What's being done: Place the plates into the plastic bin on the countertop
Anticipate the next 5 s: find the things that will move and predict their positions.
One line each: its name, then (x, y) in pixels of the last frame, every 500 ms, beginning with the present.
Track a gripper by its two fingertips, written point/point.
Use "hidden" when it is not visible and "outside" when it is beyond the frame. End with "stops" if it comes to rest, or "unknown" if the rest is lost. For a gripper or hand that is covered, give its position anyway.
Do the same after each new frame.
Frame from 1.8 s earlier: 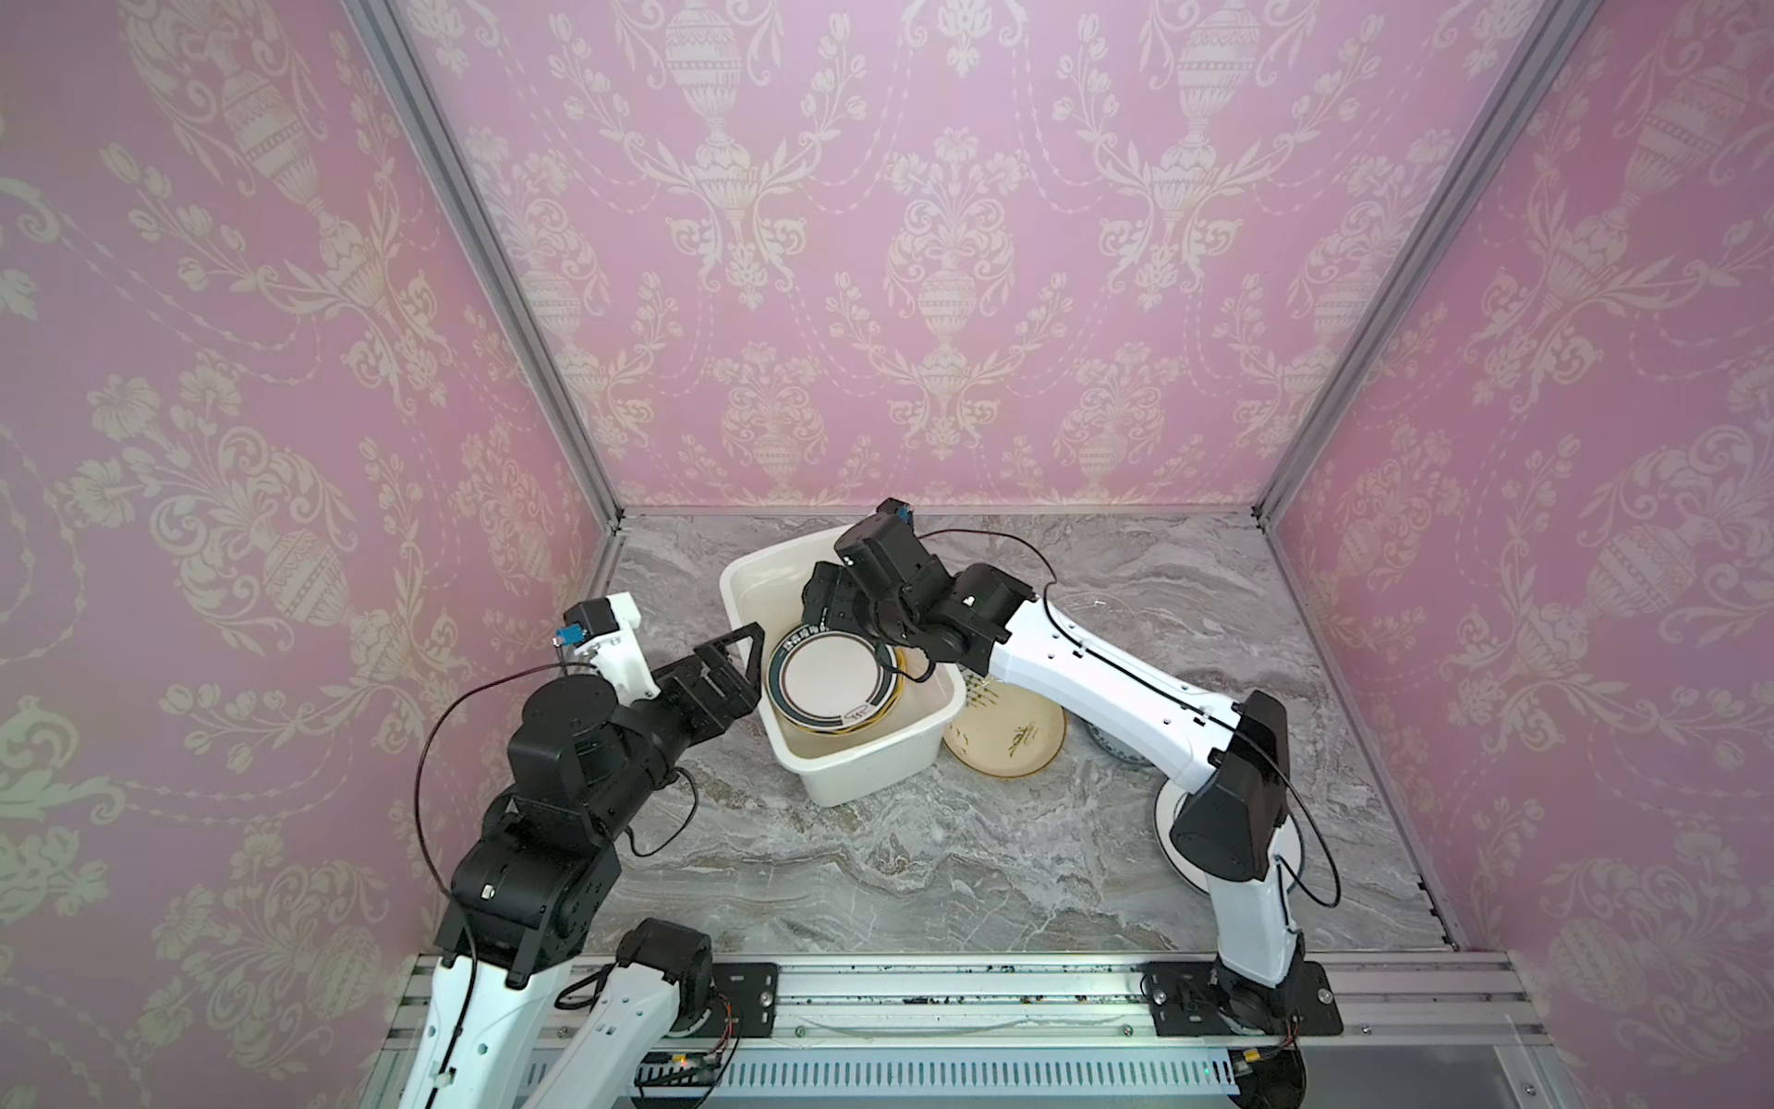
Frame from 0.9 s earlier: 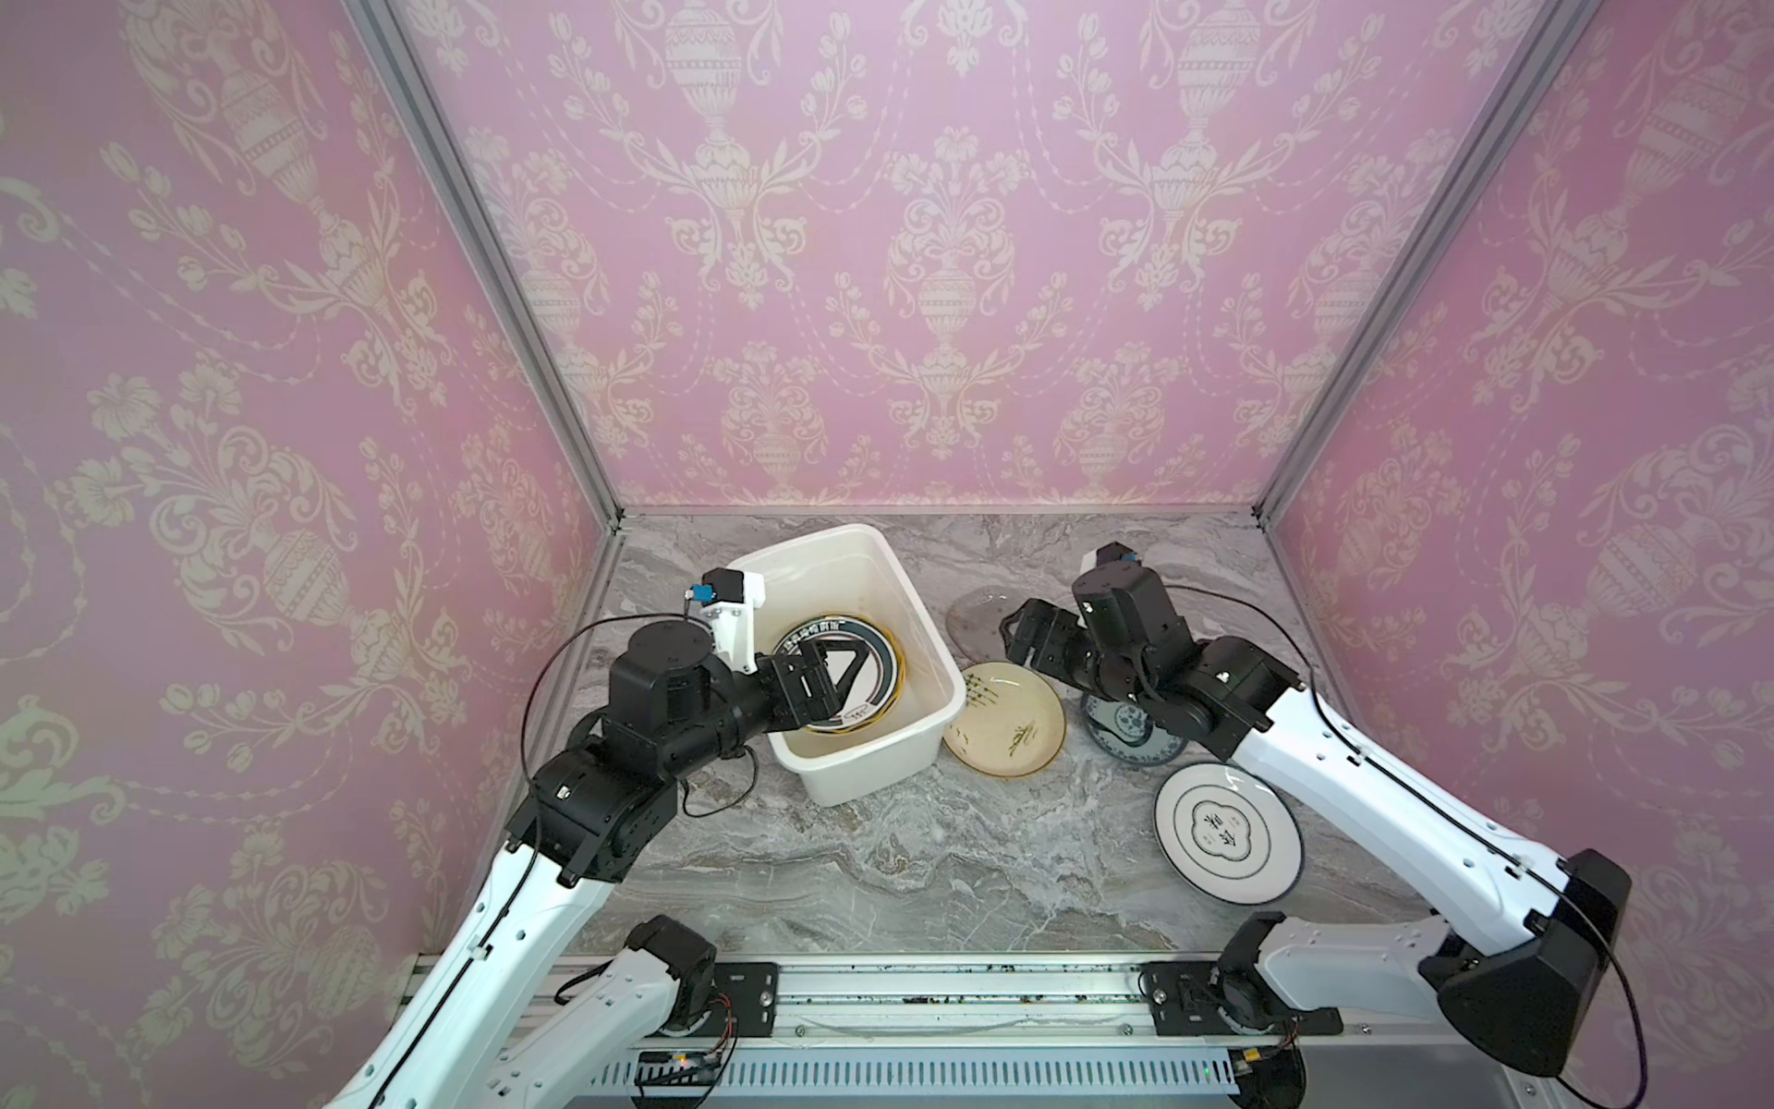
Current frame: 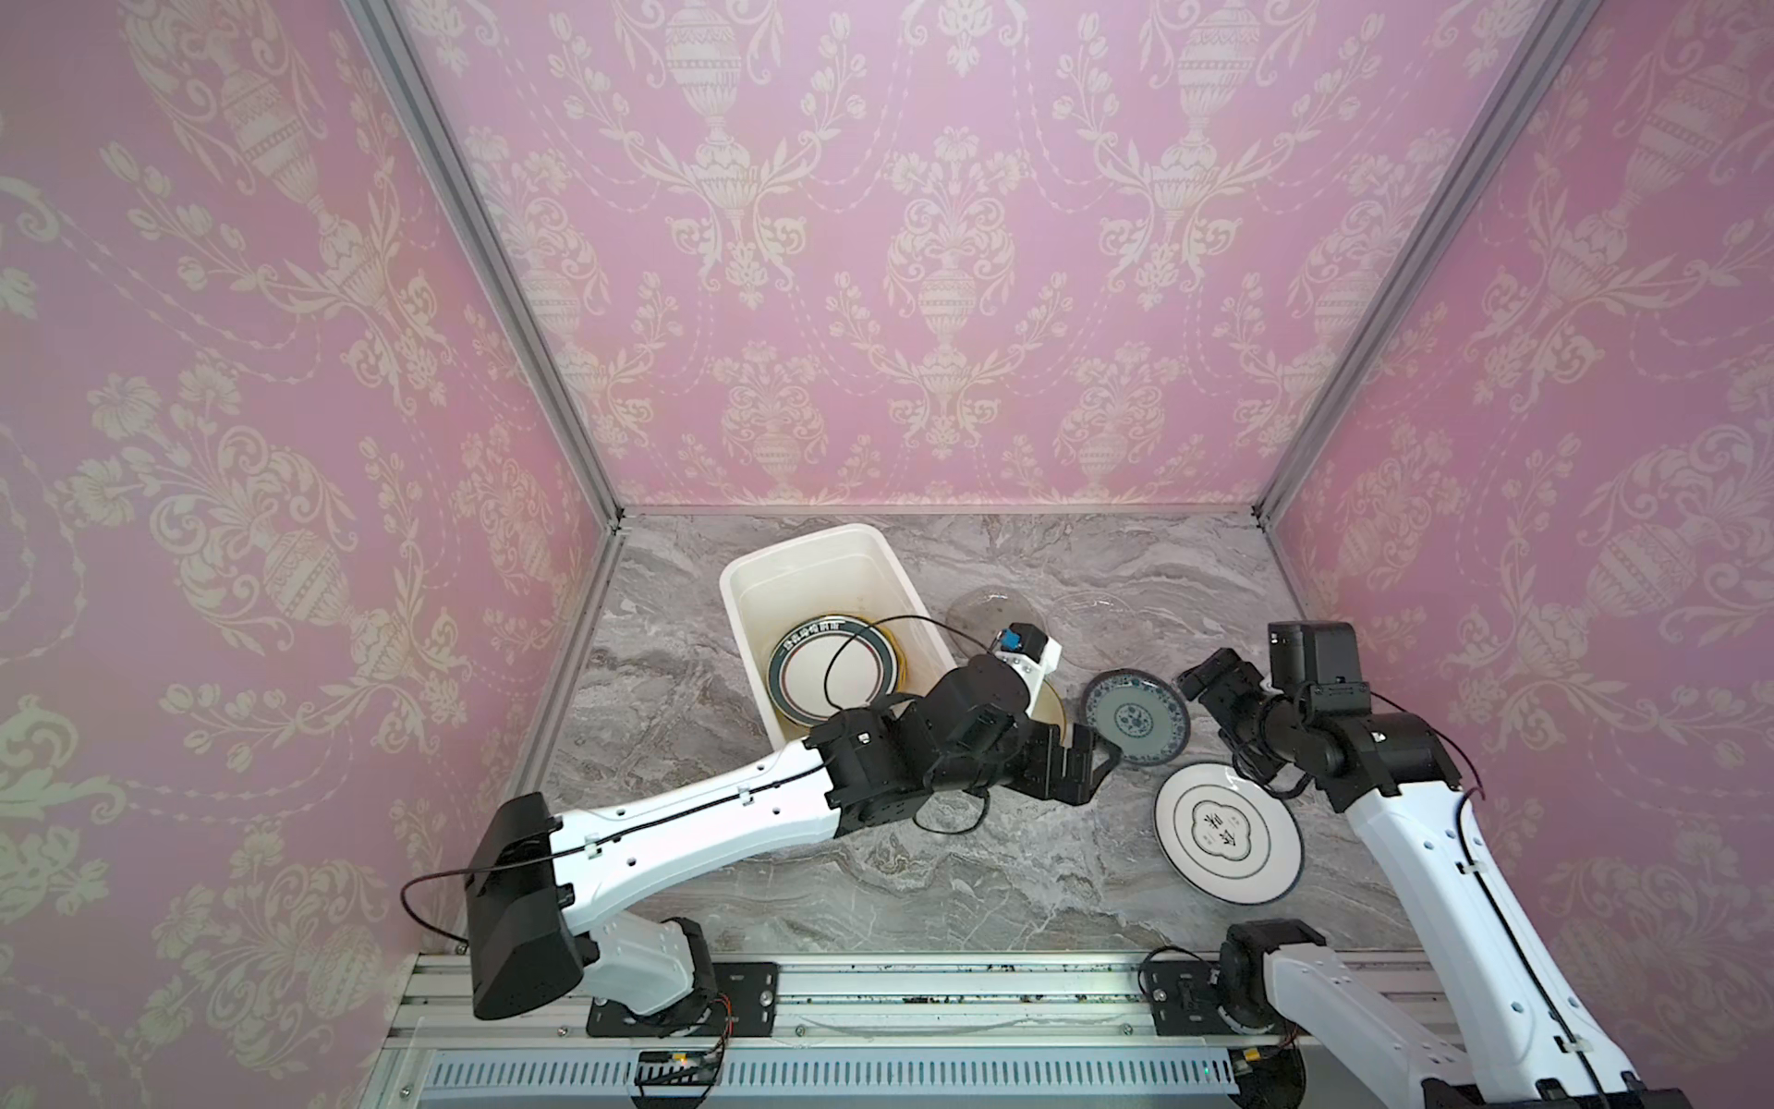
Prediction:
white plate with thin dark rim: (1228, 832) (1228, 832) (1228, 832) (1228, 832) (1229, 832) (1231, 828) (1233, 818) (1239, 818) (1282, 802) (1262, 710) (1198, 594)
robot's left gripper: (1045, 736)/(1118, 754) (1110, 745)/(1180, 734) (1135, 817)/(1195, 792) (1154, 849)/(1202, 814) (1164, 850)/(1198, 819) (1171, 844)/(1178, 837) (1180, 838)/(1182, 835) (1181, 835)/(1184, 833) (1224, 813)/(1227, 811) (1188, 716)/(1191, 715) (1146, 623)/(1149, 623)
robot's right gripper: (1183, 677)/(1229, 733) (1256, 654)/(1280, 723) (1237, 667)/(1258, 734) (1236, 655)/(1254, 721) (1232, 653)/(1249, 718) (1226, 666)/(1242, 731) (1226, 706)/(1247, 776) (1236, 712)/(1256, 787) (1250, 658)/(1268, 729) (1258, 599)/(1267, 666) (1249, 589)/(1256, 652)

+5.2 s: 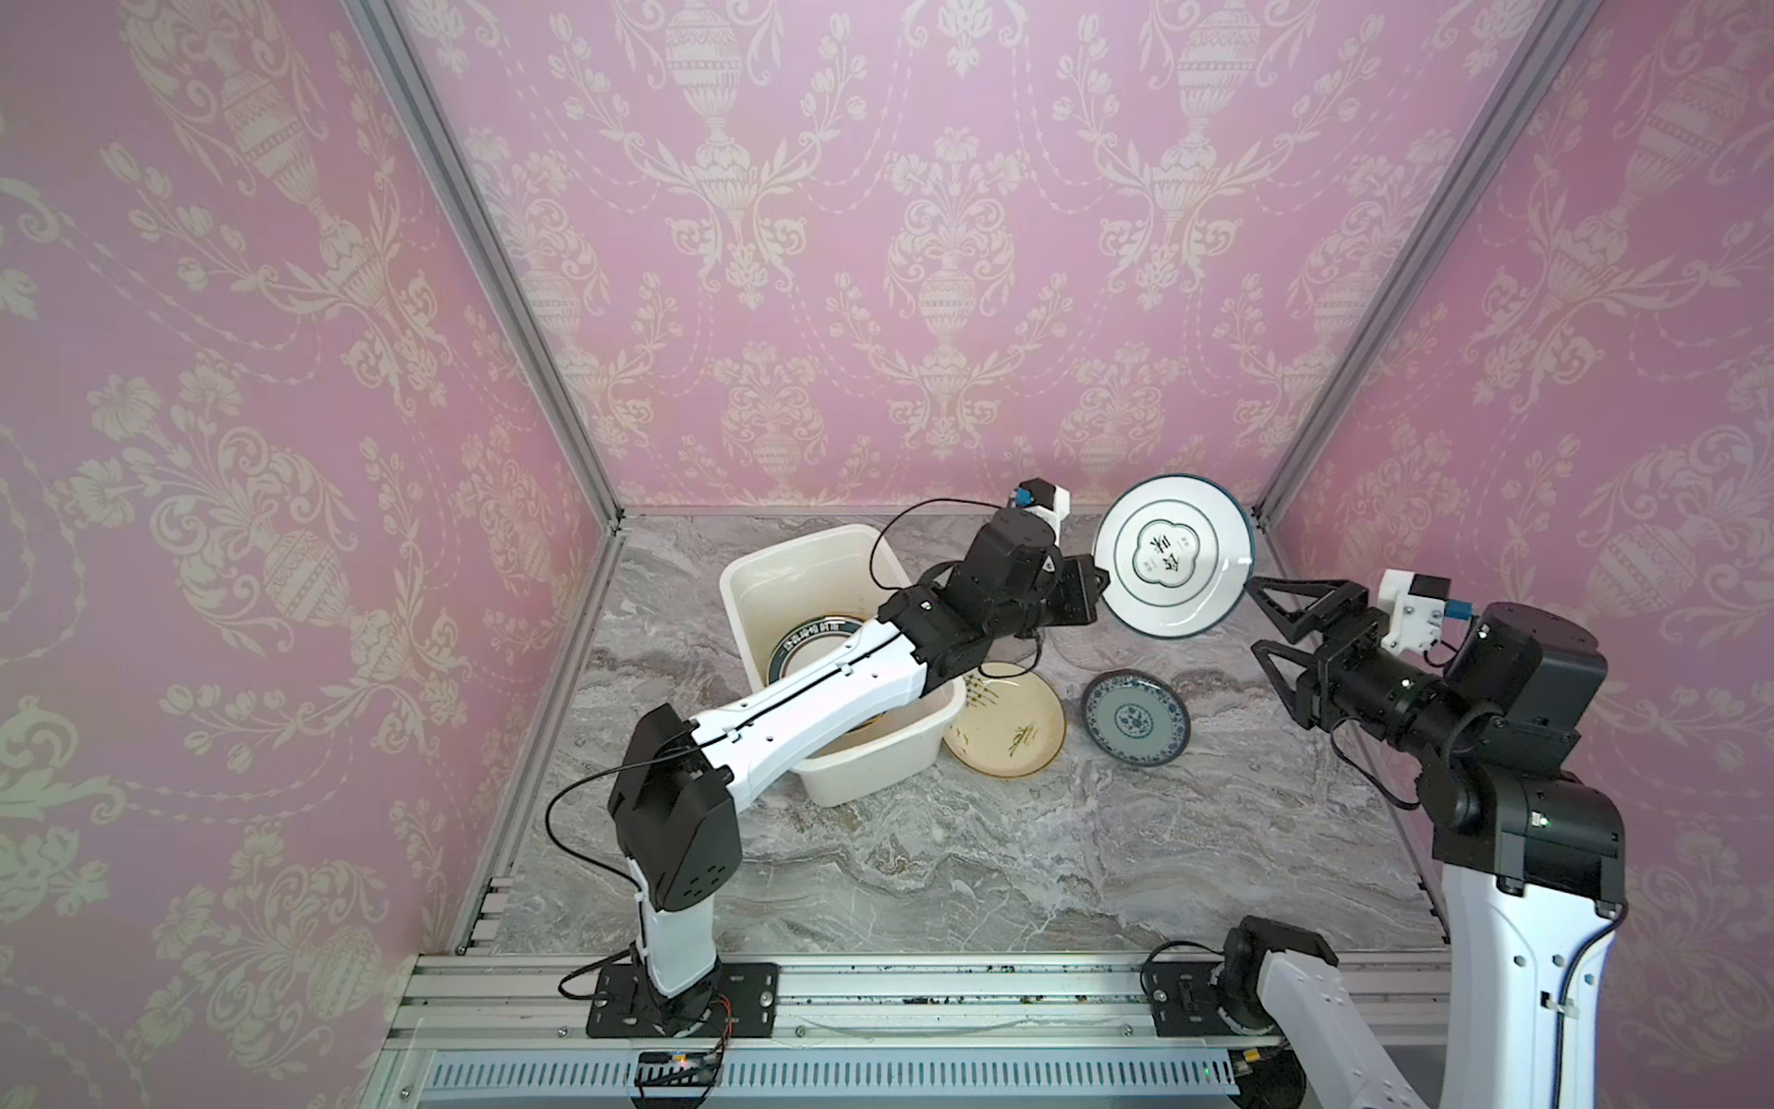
white plate with thin dark rim: (1172, 554) (1040, 510) (932, 526) (874, 558) (860, 578) (862, 587) (853, 597) (842, 607) (832, 618) stops
robot's left gripper: (1103, 576)/(1107, 575) (972, 538)/(976, 538) (857, 555)/(861, 554) (817, 593)/(821, 591) (813, 616)/(816, 614) (819, 623)/(822, 621) (823, 626)/(825, 623) (804, 636)/(807, 634) (797, 654)/(800, 651) stops
robot's right gripper: (1248, 580)/(1253, 640) (1243, 581)/(1246, 640) (1136, 602)/(1154, 652) (1044, 613)/(1075, 654) (1044, 609)/(1076, 650) (1039, 636)/(1073, 677) (1014, 630)/(1050, 670) (981, 635)/(1019, 668) stops

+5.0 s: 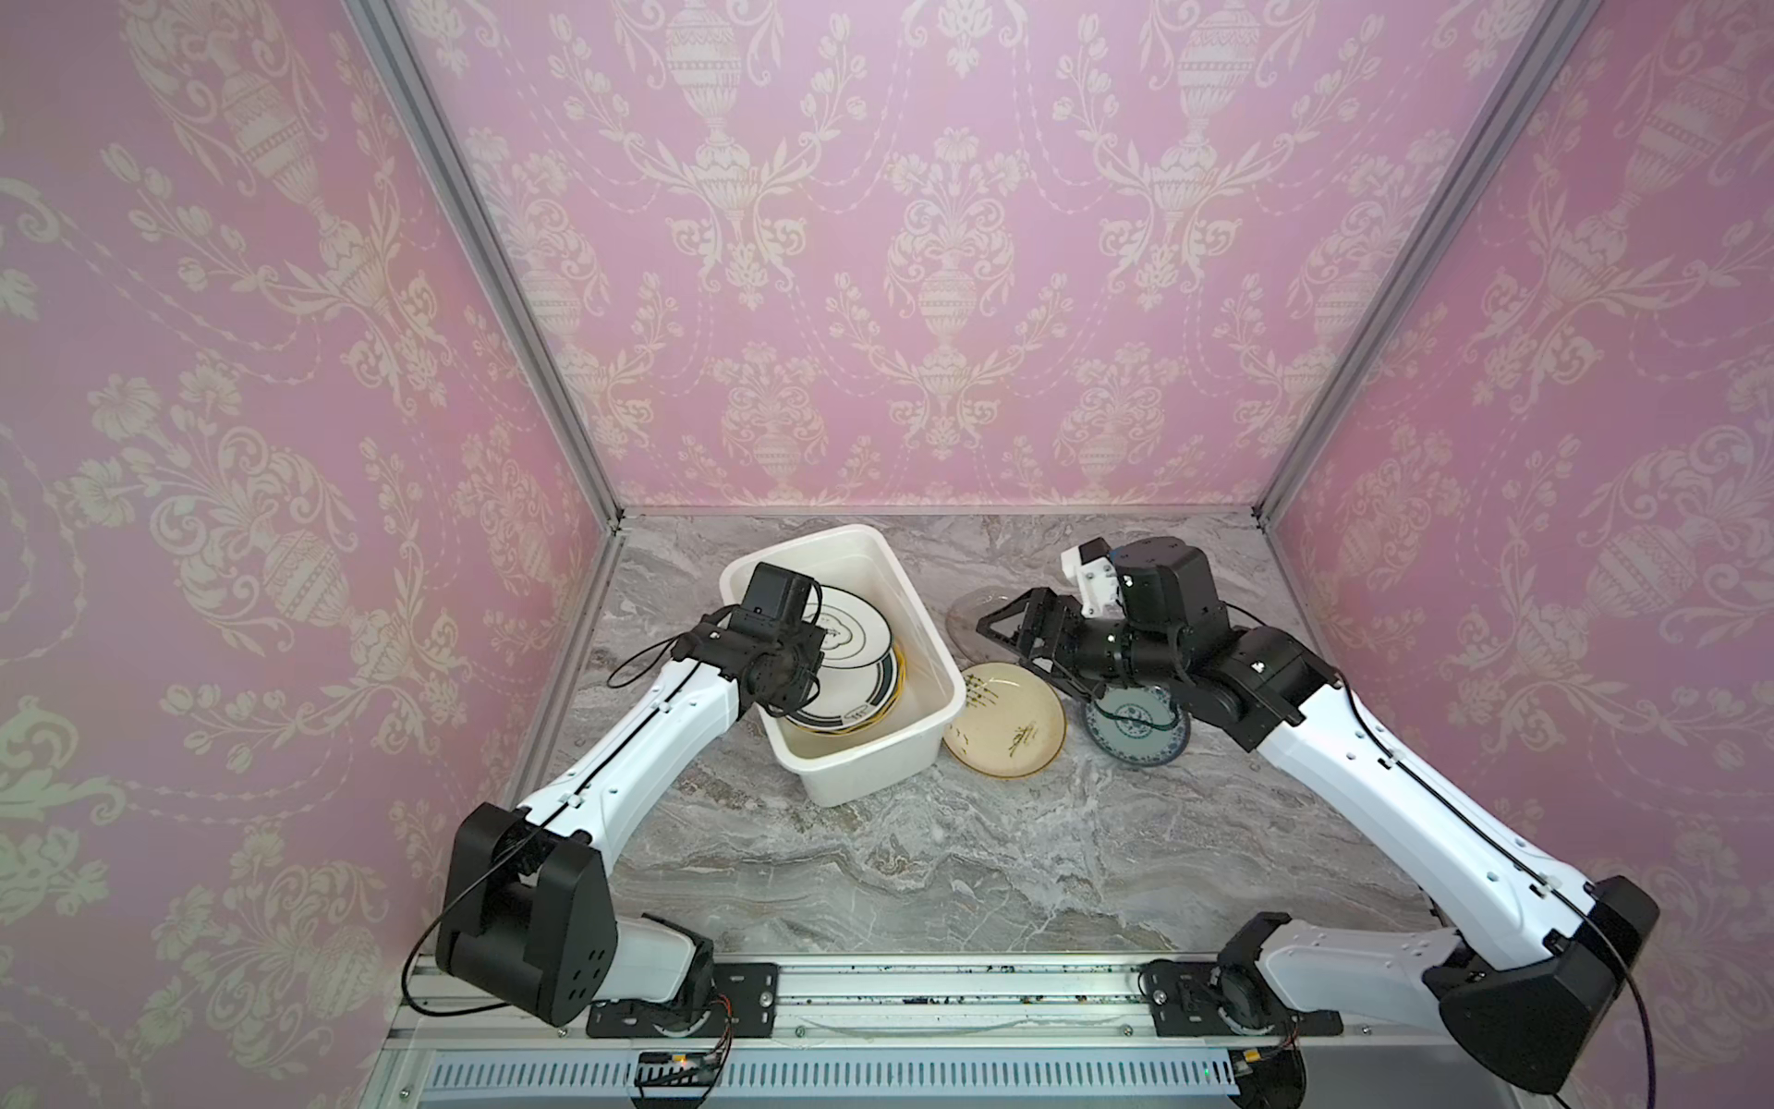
robot's left gripper: (808, 661)/(810, 657) (828, 658)/(828, 654) (824, 668)/(825, 664) (819, 671)/(819, 667) (815, 674)/(815, 667) (803, 690)/(804, 675) (802, 701)/(805, 663) (807, 674)/(819, 608) (740, 604)/(797, 554) (756, 667)/(832, 671) (838, 704)/(894, 777)
robot's right gripper: (978, 626)/(1017, 658) (979, 624)/(1018, 656) (986, 627)/(1024, 659) (988, 628)/(1026, 659) (988, 628)/(1026, 659) (988, 628)/(1026, 659) (988, 628)/(1026, 659) (999, 631)/(1039, 665) (1046, 666)/(1094, 699) (1046, 742)/(1095, 773) (1031, 744)/(1063, 772)

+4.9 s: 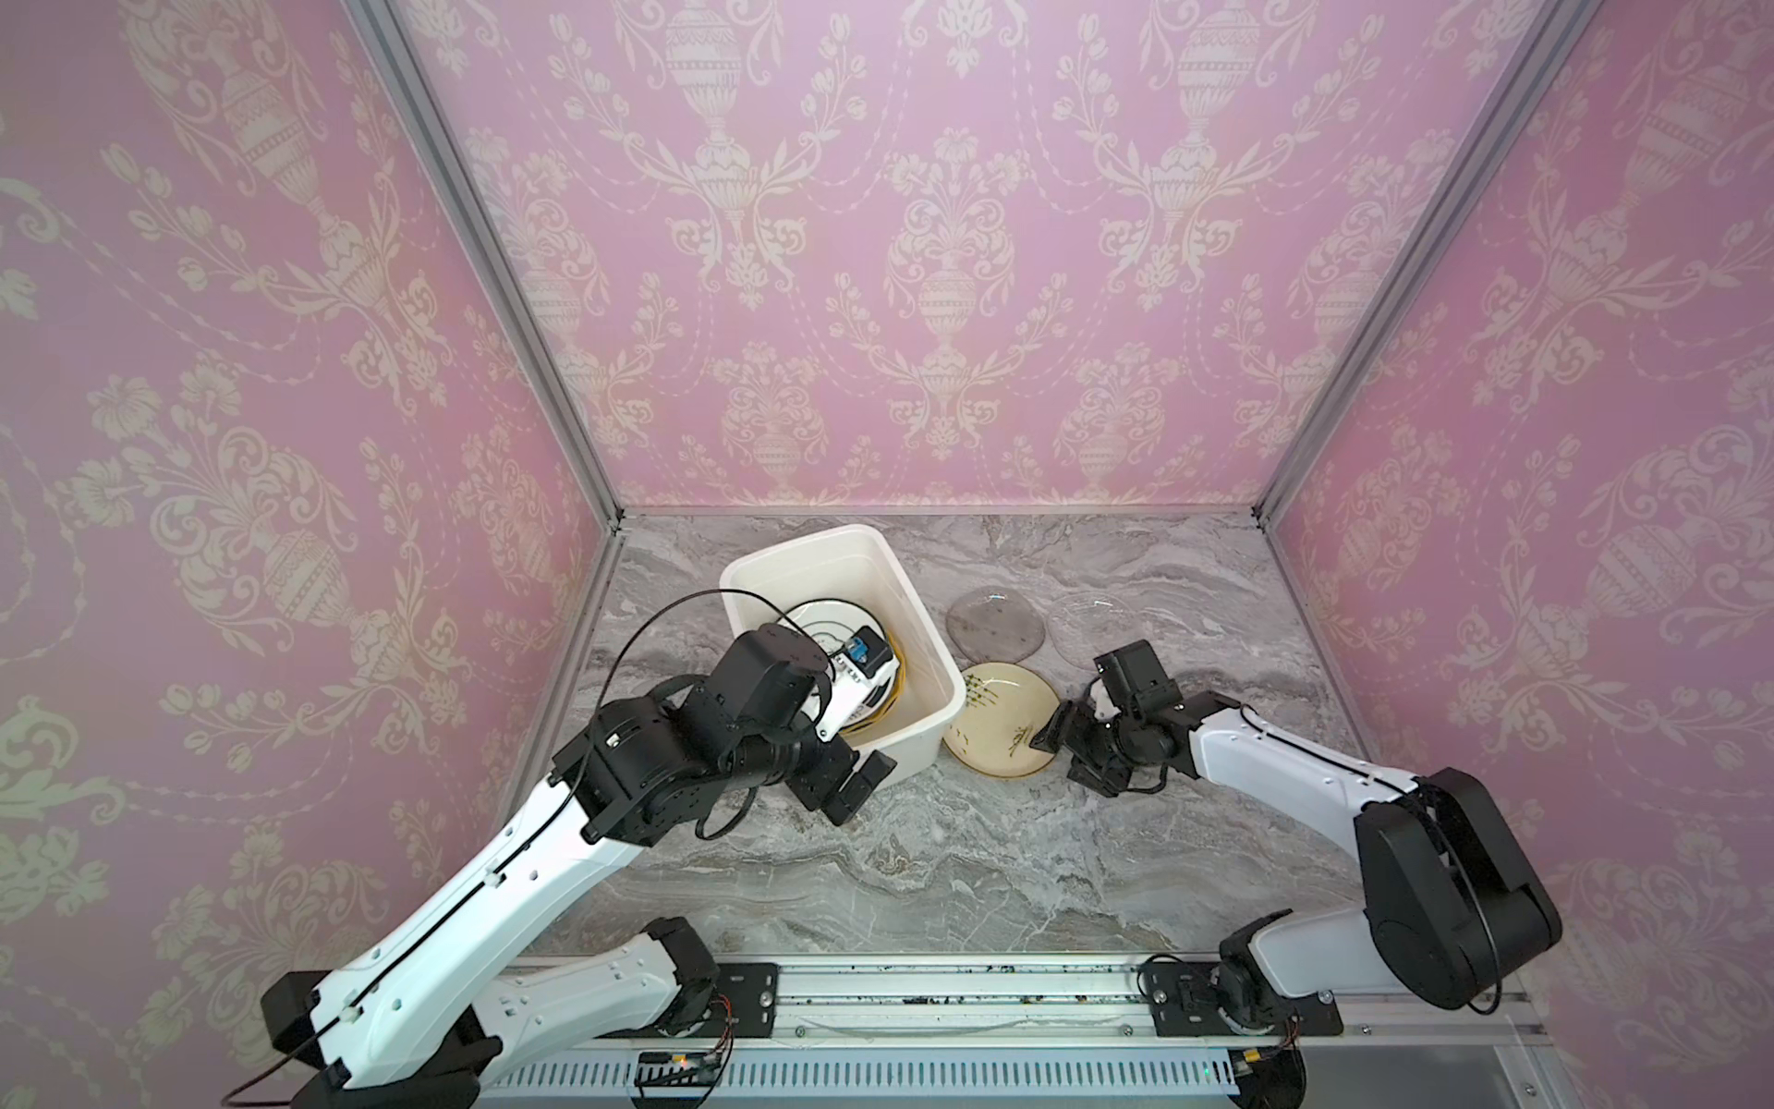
beige plate with leaf pattern: (1003, 718) (1003, 718) (1019, 724) (1026, 705) (1006, 615) (904, 615) (829, 610) (820, 606) (813, 608) (811, 620) (821, 644)
robot's left gripper: (829, 699)/(890, 766) (863, 704)/(904, 792) (861, 692)/(909, 779) (850, 657)/(919, 732) (739, 633)/(821, 632) (683, 643)/(769, 630) (670, 642)/(759, 629) stops
robot's right gripper: (1031, 744)/(1066, 773) (1030, 749)/(1046, 765) (1047, 755)/(1051, 759) (1084, 737)/(1088, 740) (1063, 648)/(1067, 650) (960, 642)/(964, 644) (876, 648)/(879, 651) (846, 650)/(848, 654) (832, 659)/(834, 664) (832, 667)/(833, 672) (836, 687)/(838, 692)

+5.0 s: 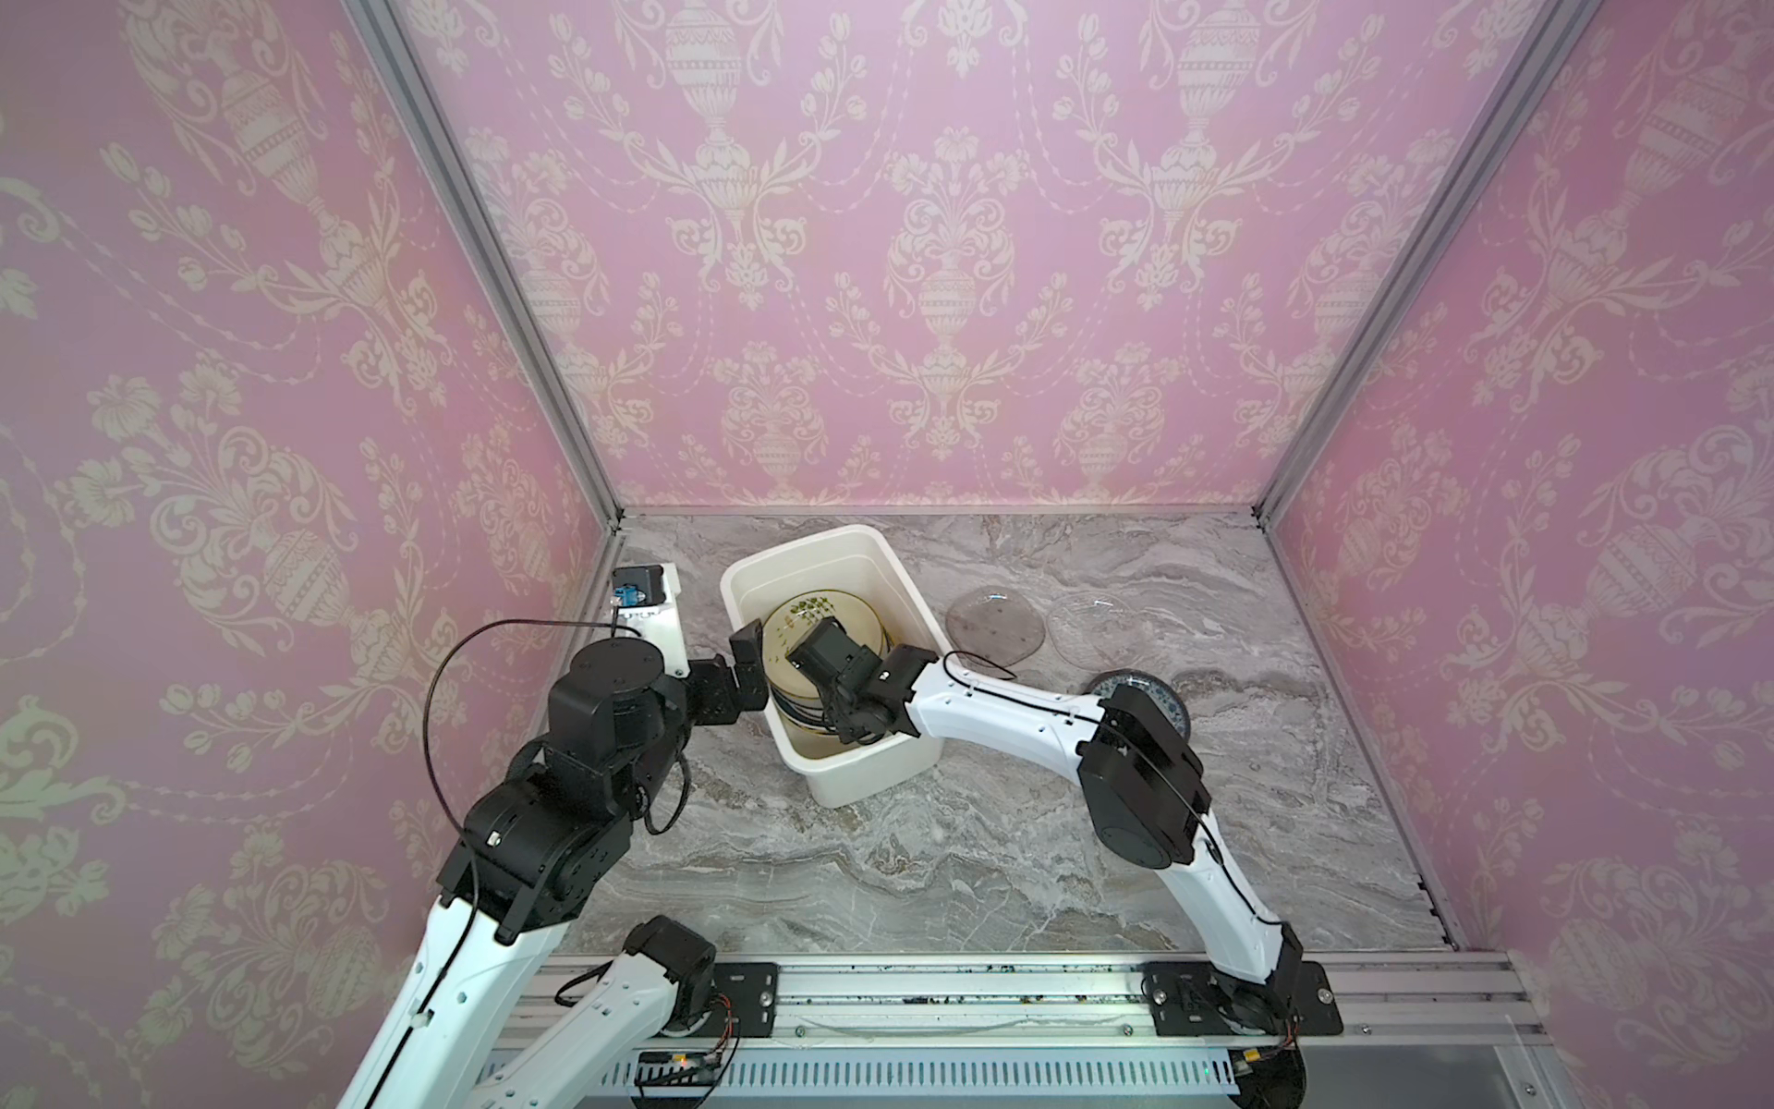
robot's left gripper: (667, 631)/(759, 626) (662, 632)/(755, 627) (638, 655)/(732, 641) (697, 657)/(779, 641) (796, 663)/(863, 636) (808, 668)/(871, 634) (809, 670)/(872, 636) (808, 673)/(872, 639) (805, 673)/(871, 644) (888, 651)/(967, 673) (945, 677)/(1018, 735)
robot's right gripper: (837, 687)/(838, 691) (829, 668)/(839, 697) (821, 622)/(849, 684) (868, 586)/(910, 636) (947, 596)/(997, 630) (925, 631)/(964, 648) (923, 663)/(939, 666) (895, 707)/(905, 709) (908, 686)/(938, 697) (1056, 661)/(1084, 685) (1152, 682)/(1172, 715)

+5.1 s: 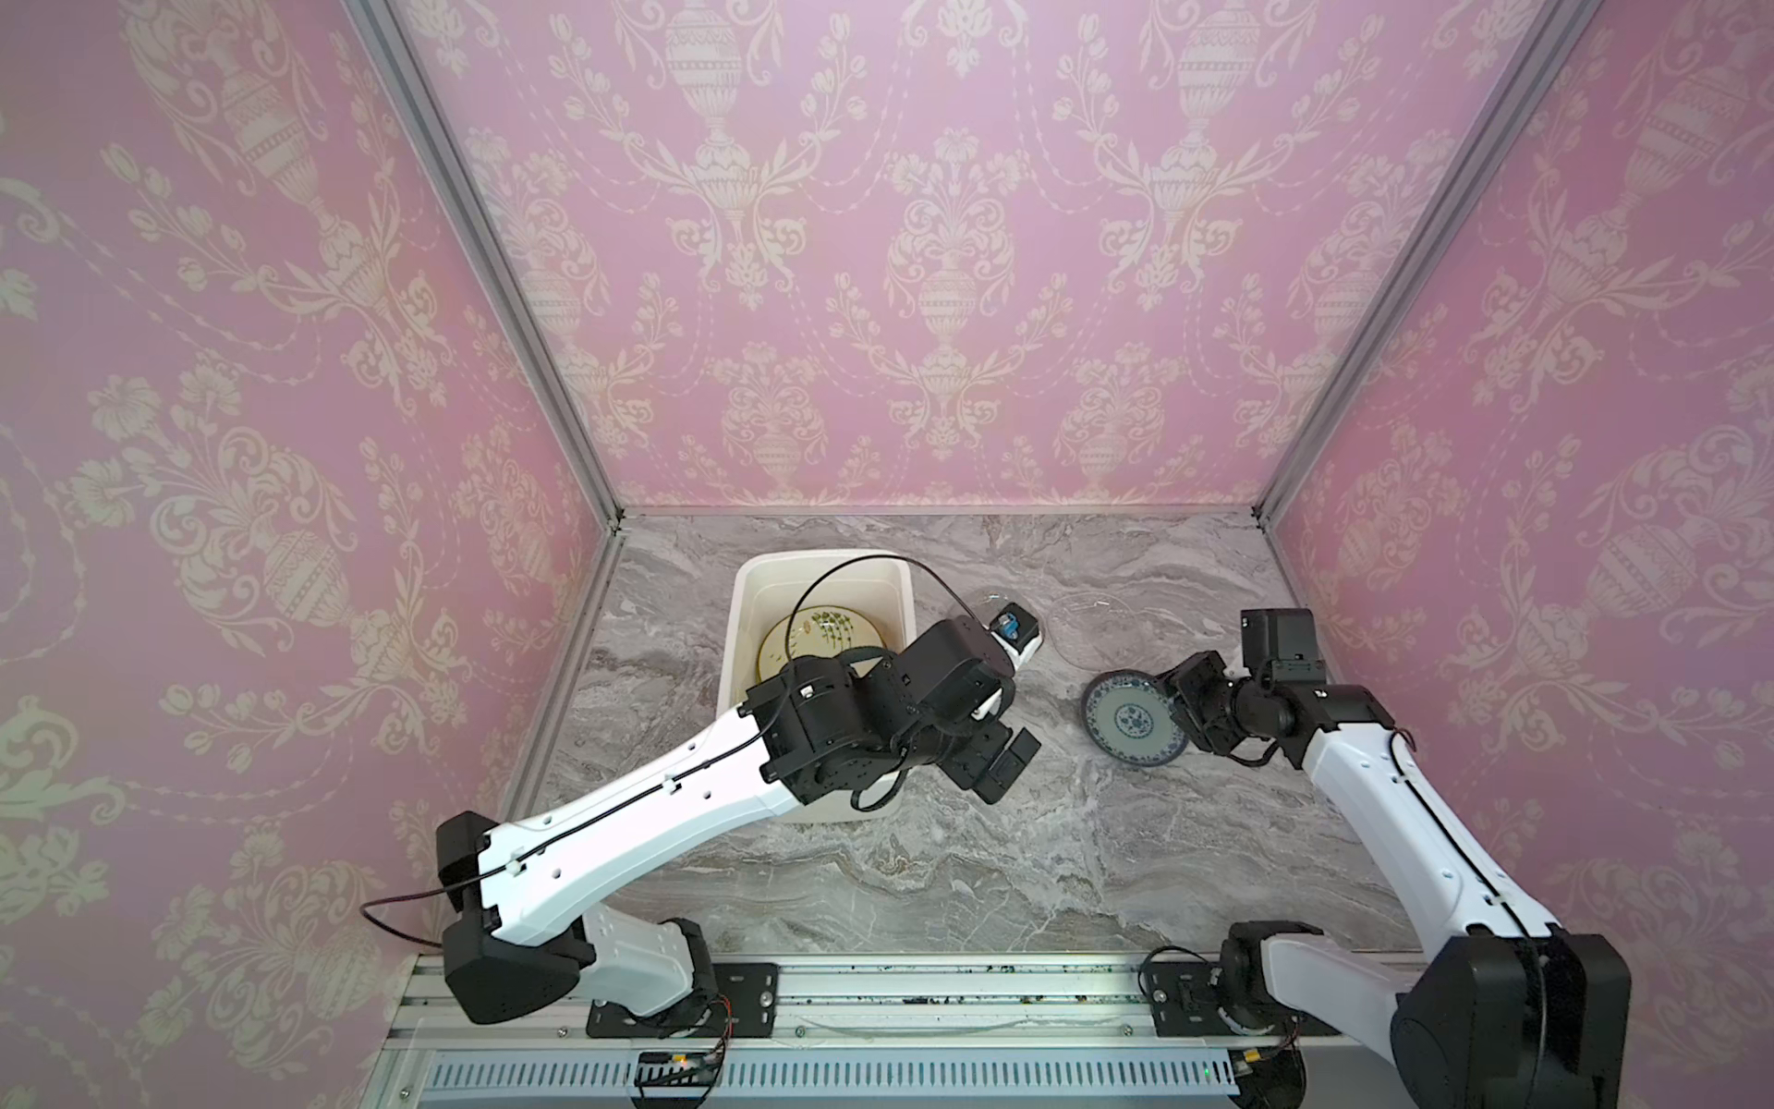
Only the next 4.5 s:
clear glass plate: (1092, 607) (1092, 607) (1092, 607) (1092, 607) (1092, 607) (1101, 591) (1093, 566) (1022, 608) (1025, 693) (1010, 723)
robot's left gripper: (955, 681)/(1025, 744) (990, 667)/(1057, 736) (1003, 659)/(1066, 721) (1013, 651)/(1076, 707) (1018, 645)/(1081, 699) (1003, 626)/(1074, 674) (834, 599)/(919, 620) (737, 637)/(827, 647) (750, 638)/(839, 648) (757, 635)/(845, 647)
robot's right gripper: (1151, 680)/(1170, 712) (1145, 636)/(1170, 664) (1138, 629)/(1161, 649) (1133, 644)/(1151, 659) (1136, 649)/(1140, 652) (1151, 620)/(1153, 621) (1142, 591)/(1144, 592) (1080, 607)/(1081, 609) (1076, 743)/(1078, 745) (1052, 773)/(1054, 774)

